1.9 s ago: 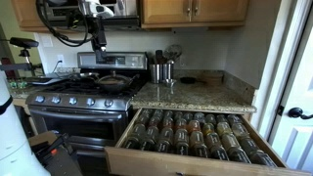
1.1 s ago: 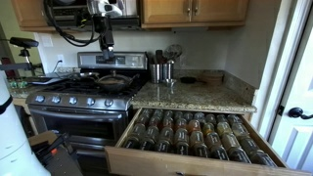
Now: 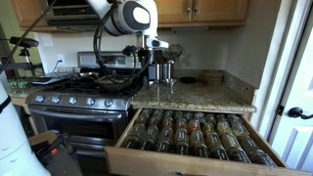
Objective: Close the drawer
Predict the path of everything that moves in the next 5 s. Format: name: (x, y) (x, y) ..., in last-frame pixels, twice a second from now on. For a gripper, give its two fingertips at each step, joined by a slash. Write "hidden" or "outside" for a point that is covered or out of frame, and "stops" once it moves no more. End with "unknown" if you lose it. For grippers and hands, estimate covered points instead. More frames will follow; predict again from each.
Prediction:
gripper: (151, 89)/(146, 85) (152, 90)/(147, 86) (167, 102)/(165, 96) (186, 123)/(179, 117) (187, 124)/(179, 118) (190, 151)/(186, 138) (191, 167)/(189, 151) (194, 166)/(192, 150) (196, 163)/(193, 147) (196, 163)/(193, 148) (196, 154)/(192, 141)

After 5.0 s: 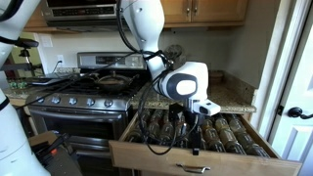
wooden spice drawer: (197, 141) (196, 138) (196, 135) (196, 135) (196, 135) (196, 135) (196, 135) (196, 135) (195, 133) (195, 131) (194, 128)
gripper: (196, 154)/(192, 141) (197, 131)/(192, 122) (198, 132)/(192, 123) (201, 139)/(196, 130) (199, 144)/(195, 133) (198, 148)/(195, 136) (198, 150)/(195, 138) (200, 146)/(196, 135) (199, 142)/(196, 131) (199, 129)/(195, 120) (201, 123)/(197, 115)

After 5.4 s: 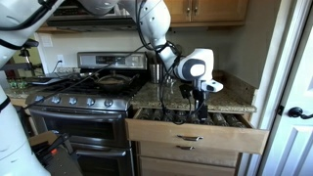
wooden spice drawer: (194, 127) (194, 127) (194, 127) (194, 127) (194, 127) (194, 127) (194, 127) (193, 124) (192, 121) (191, 118) (191, 118)
gripper: (202, 123)/(198, 115) (203, 121)/(198, 112) (205, 122)/(200, 112) (202, 129)/(200, 116) (198, 130)/(197, 123) (194, 133)/(194, 133) (193, 134)/(193, 134) (193, 131)/(193, 131) (193, 124)/(193, 123) (194, 118)/(194, 117) (199, 122)/(198, 118)

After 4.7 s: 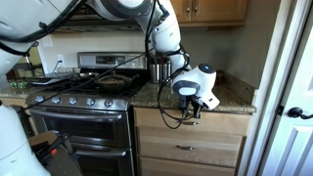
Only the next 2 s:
gripper: (195, 118)/(195, 117) (201, 123)/(200, 117) (199, 128)/(197, 115) (197, 130)/(194, 117) unknown

